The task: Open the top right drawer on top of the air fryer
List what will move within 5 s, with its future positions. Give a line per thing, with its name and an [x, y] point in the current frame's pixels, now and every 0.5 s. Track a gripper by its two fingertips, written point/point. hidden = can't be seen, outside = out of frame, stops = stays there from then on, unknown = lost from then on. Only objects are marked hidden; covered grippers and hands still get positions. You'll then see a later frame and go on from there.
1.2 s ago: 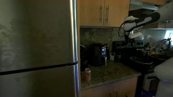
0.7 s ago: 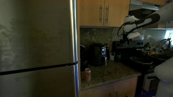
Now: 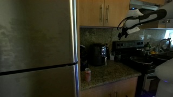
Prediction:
gripper: [125, 37]/[120, 39] [126, 23]/[120, 25] [125, 20]/[119, 22] [122, 7]/[116, 9] [119, 10]/[113, 12] [115, 13]/[109, 13] [111, 13]/[106, 13] [109, 14]/[106, 15] [108, 15]/[107, 15] [111, 14]/[110, 14] [116, 13]/[115, 13]

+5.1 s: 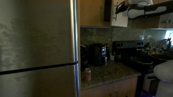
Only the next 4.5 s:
wooden cabinet door with metal handle: [120, 13] [128, 13] [133, 12] [134, 12] [134, 12] [134, 12] [134, 12] [135, 12] [139, 13] [143, 13]
gripper: [117, 12]/[116, 13] [129, 10]/[128, 11] [165, 1]/[163, 2] outside outside outside [127, 7]/[119, 10] [127, 7]/[120, 11] [141, 3]/[131, 8] [159, 14]/[148, 17]

